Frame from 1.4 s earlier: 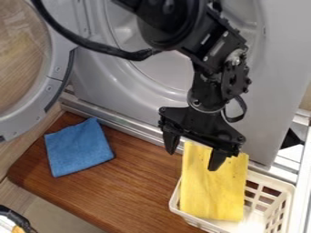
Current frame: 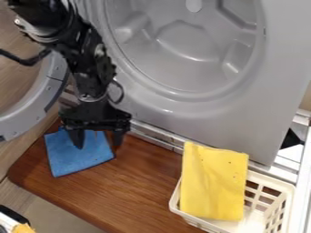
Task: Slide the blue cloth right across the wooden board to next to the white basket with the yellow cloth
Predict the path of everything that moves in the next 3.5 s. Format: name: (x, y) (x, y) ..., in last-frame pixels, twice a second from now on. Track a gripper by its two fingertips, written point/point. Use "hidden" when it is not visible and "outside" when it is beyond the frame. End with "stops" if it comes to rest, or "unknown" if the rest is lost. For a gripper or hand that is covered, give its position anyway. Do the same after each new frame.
blue cloth: (78, 147) (78, 147) (78, 148) (78, 151) (103, 161) (134, 174) (153, 181) (153, 181)
yellow cloth: (214, 181) (214, 181) (214, 181) (214, 181) (217, 183) (222, 185) stops
white plastic basket: (233, 203) (233, 203) (233, 203) (233, 203) (236, 204) (239, 206) (241, 207) (240, 209)
black robot gripper: (80, 148)/(118, 146) (64, 153)/(99, 152) (61, 160)/(94, 158) (63, 168)/(95, 165) (90, 173)/(123, 172) (123, 176)/(158, 180) (141, 176)/(178, 183) (139, 172)/(176, 179)

